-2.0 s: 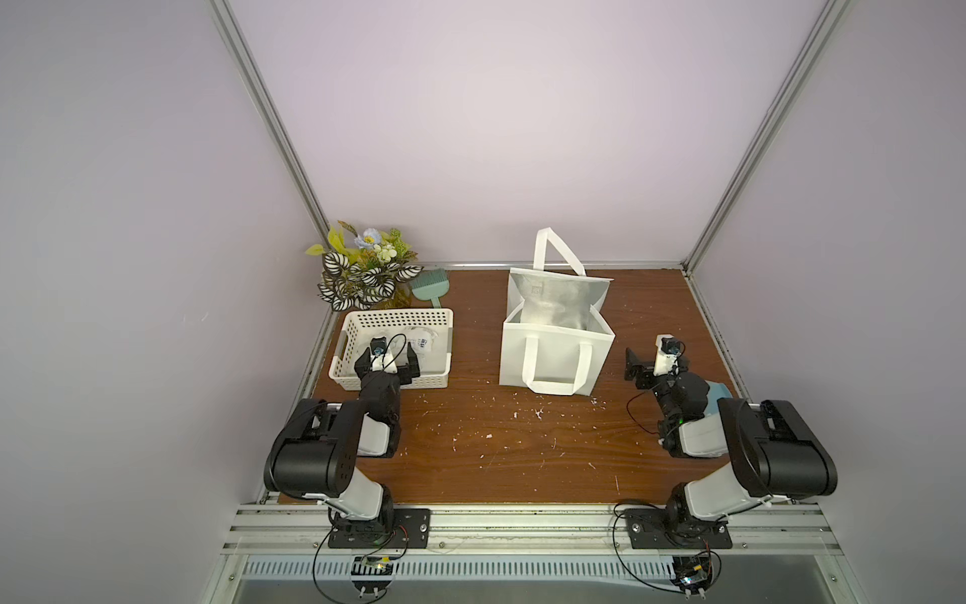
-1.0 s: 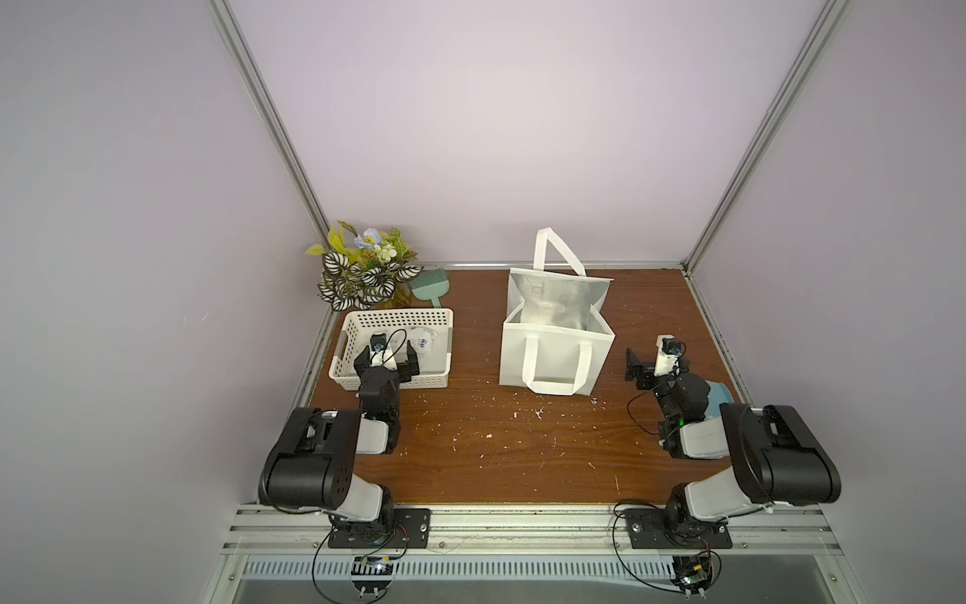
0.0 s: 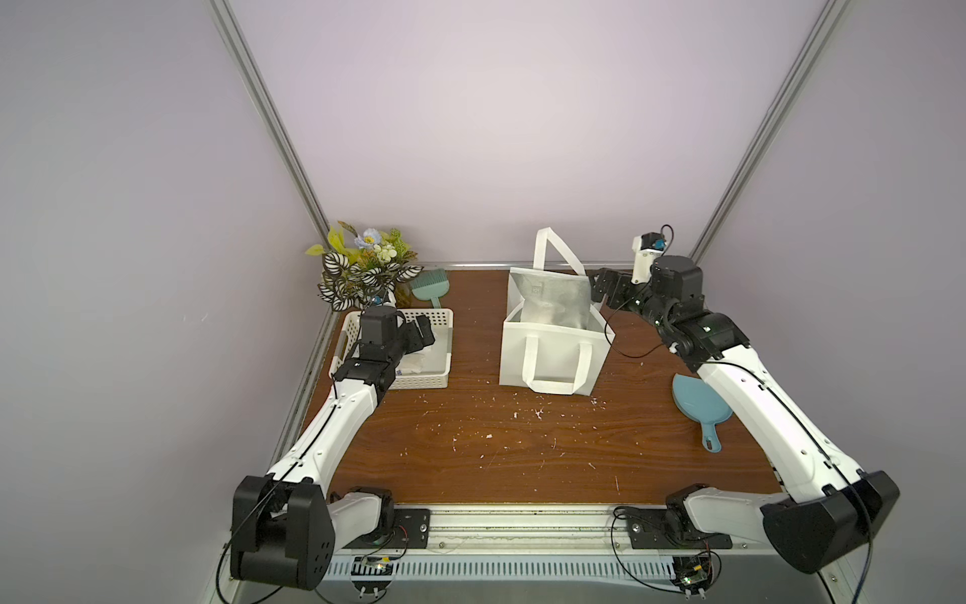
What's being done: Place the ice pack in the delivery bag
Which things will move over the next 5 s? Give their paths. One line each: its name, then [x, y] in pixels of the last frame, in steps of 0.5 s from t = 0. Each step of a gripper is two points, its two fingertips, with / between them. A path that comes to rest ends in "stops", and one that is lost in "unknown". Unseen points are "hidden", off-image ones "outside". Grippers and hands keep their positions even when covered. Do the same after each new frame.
white insulated delivery bag: [555, 329] [555, 329] [554, 332] [550, 331] [549, 333] [548, 333] [548, 334] [546, 335] [540, 335] [537, 341] [536, 355]
robot's left gripper: [390, 331]/[425, 320] [397, 335]/[431, 326] [405, 336]/[433, 331] [406, 341]/[434, 334] [400, 359]/[420, 340] [399, 376]/[413, 353] [400, 380]/[410, 364] [394, 365]/[405, 351] [452, 290]/[472, 283] [530, 303]/[549, 307] [533, 339]/[548, 350]
robot's right gripper: [594, 272]/[631, 277] [585, 310]/[605, 309] [598, 312]/[598, 312] [592, 315]/[592, 315] [591, 316]/[591, 316] [593, 312]/[593, 312] [592, 312]/[592, 312] [588, 317]/[588, 317] [581, 320]/[581, 320] [580, 321]/[581, 321] [581, 329]/[581, 329]

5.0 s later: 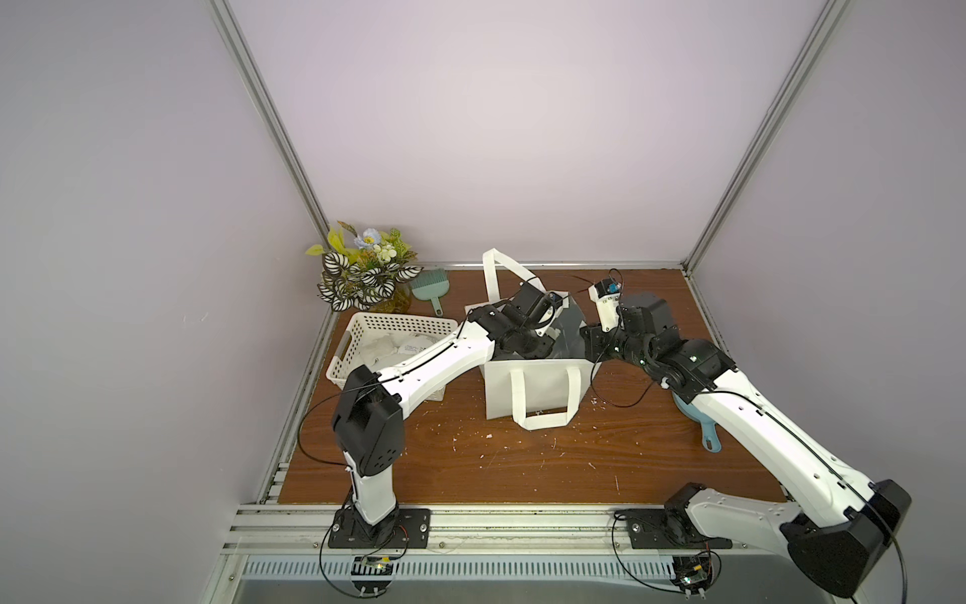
ice pack with blue print: [418, 347] [418, 347] hidden hidden [421, 349] [421, 349] [422, 352] [420, 352] hidden [537, 289] [556, 330]
robot's left gripper: [533, 339]/[548, 350] [527, 337]/[552, 357] [481, 280]/[522, 293] [386, 342]/[416, 321] [405, 370]/[425, 344] [409, 360]/[427, 334] [413, 353]/[424, 338] [406, 359]/[419, 345] [436, 292]/[457, 284] [532, 294]/[552, 306] [540, 335]/[554, 349]

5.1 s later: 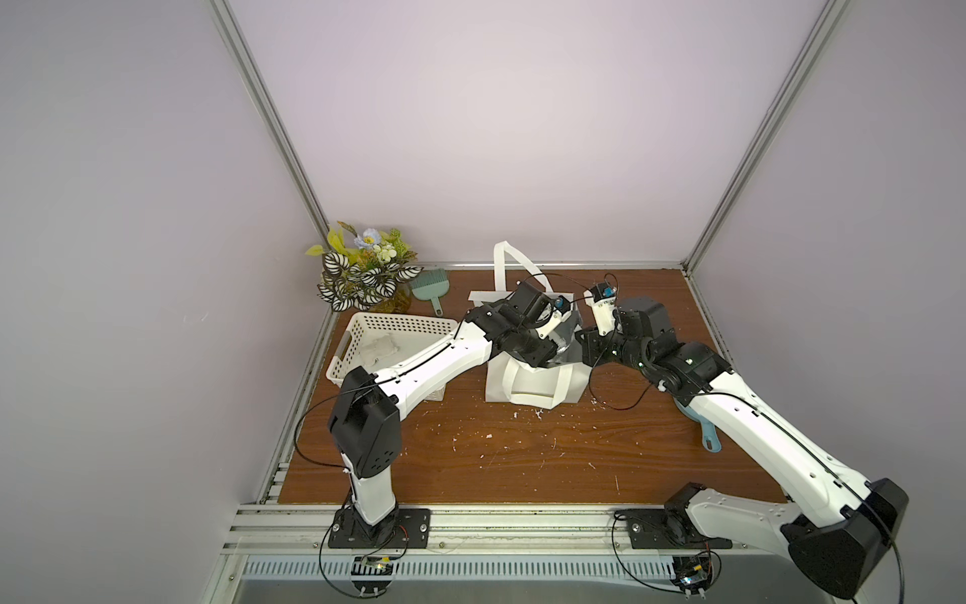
ice pack with blue print: [560, 338] [558, 346] hidden [555, 367] stops
robot's left gripper: [539, 339]/[554, 354] [534, 347]/[552, 366] [529, 321]/[556, 345] [413, 299]/[456, 292] [377, 363]/[396, 333] [382, 375]/[387, 344] [379, 364]/[382, 335] [373, 366]/[375, 340] [373, 361]/[376, 345] [371, 356]/[375, 340] [372, 363]/[377, 350]

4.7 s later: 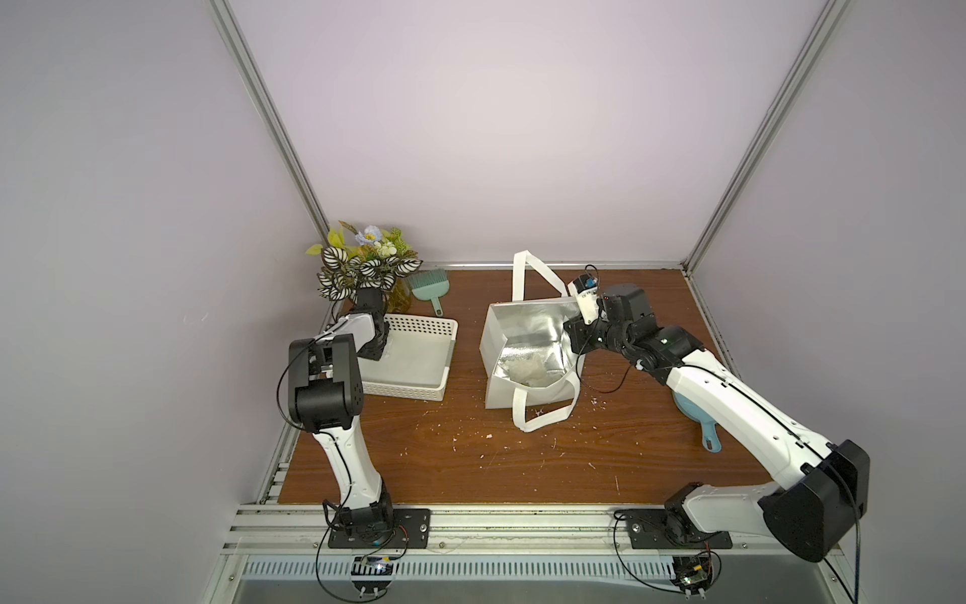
white ice pack: hidden hidden hidden [509, 307] [540, 332] hidden hidden hidden [540, 349] stops
robot's left gripper: [372, 354]/[376, 341] [373, 358]/[378, 344] [415, 302]/[427, 293] [530, 306]/[546, 310] [535, 341]/[550, 348] [534, 344]/[551, 353] [528, 336]/[556, 349] [474, 283]/[516, 290] [436, 301]/[472, 300] [431, 315]/[464, 314] [441, 299]/[464, 301]
robot's right gripper: [564, 324]/[565, 324] [565, 324]/[565, 323] [566, 323]/[566, 322] [566, 323]/[566, 323] [564, 323]/[564, 323] [565, 325]/[565, 325] [565, 325]/[565, 325] [565, 322]/[565, 322] [565, 319]/[565, 319] [564, 311]/[585, 304] [561, 319]/[582, 312]

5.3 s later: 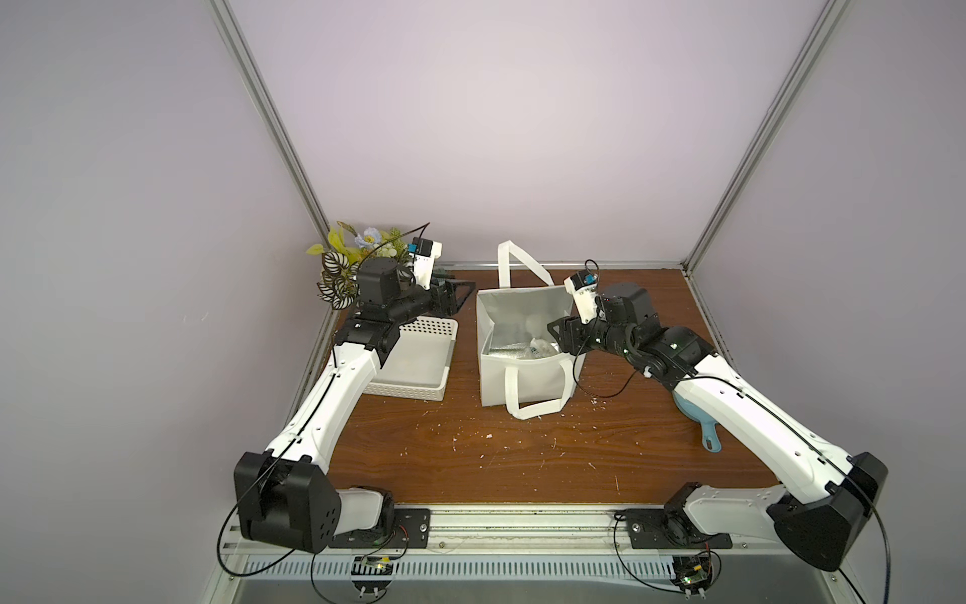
robot's left gripper: [456, 279]/[474, 285] [467, 279]/[484, 285] [470, 274]/[486, 281] [486, 275]/[497, 279] [483, 285]/[493, 290] [479, 296]/[488, 300] [480, 297]/[485, 299] [482, 293]/[483, 293] [490, 299]/[490, 299] stops
robot's right gripper: [548, 326]/[567, 319] [560, 326]/[583, 320] [586, 325]/[587, 325] [590, 311]/[590, 311] [590, 311]/[590, 311] [590, 311]/[590, 311] [590, 312]/[590, 312] [588, 311]/[589, 311] [590, 303]/[615, 293] [515, 323]/[531, 306] [494, 321]/[504, 308]

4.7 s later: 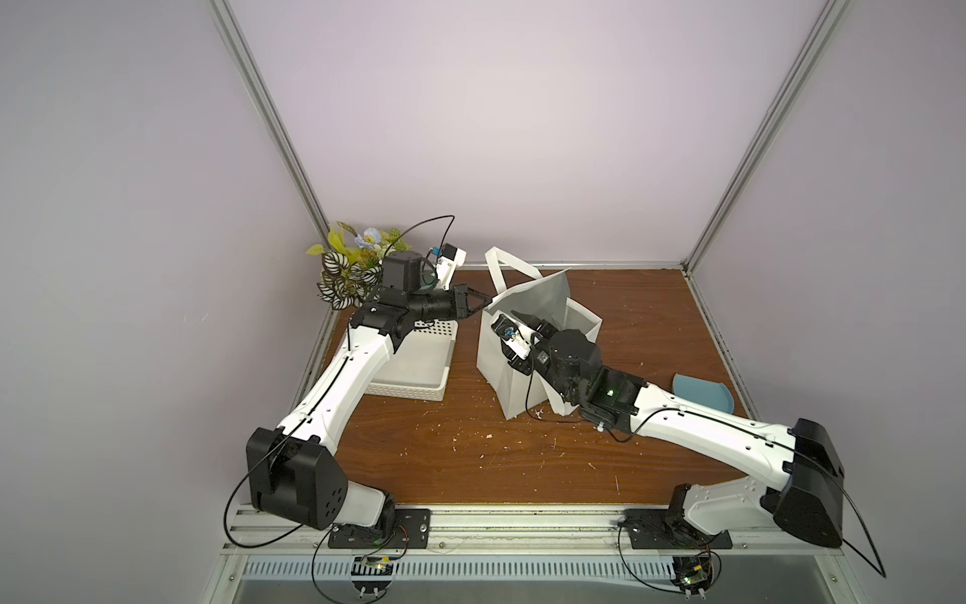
robot's right gripper: [500, 327]/[513, 310] [491, 319]/[501, 307] [488, 313]/[496, 304] [496, 305]/[496, 305] [503, 305]/[503, 304] [498, 314]/[508, 303] [489, 314]/[499, 301] [486, 314]/[498, 300] [489, 311]/[494, 305] [488, 316]/[497, 305] [489, 319]/[500, 306]

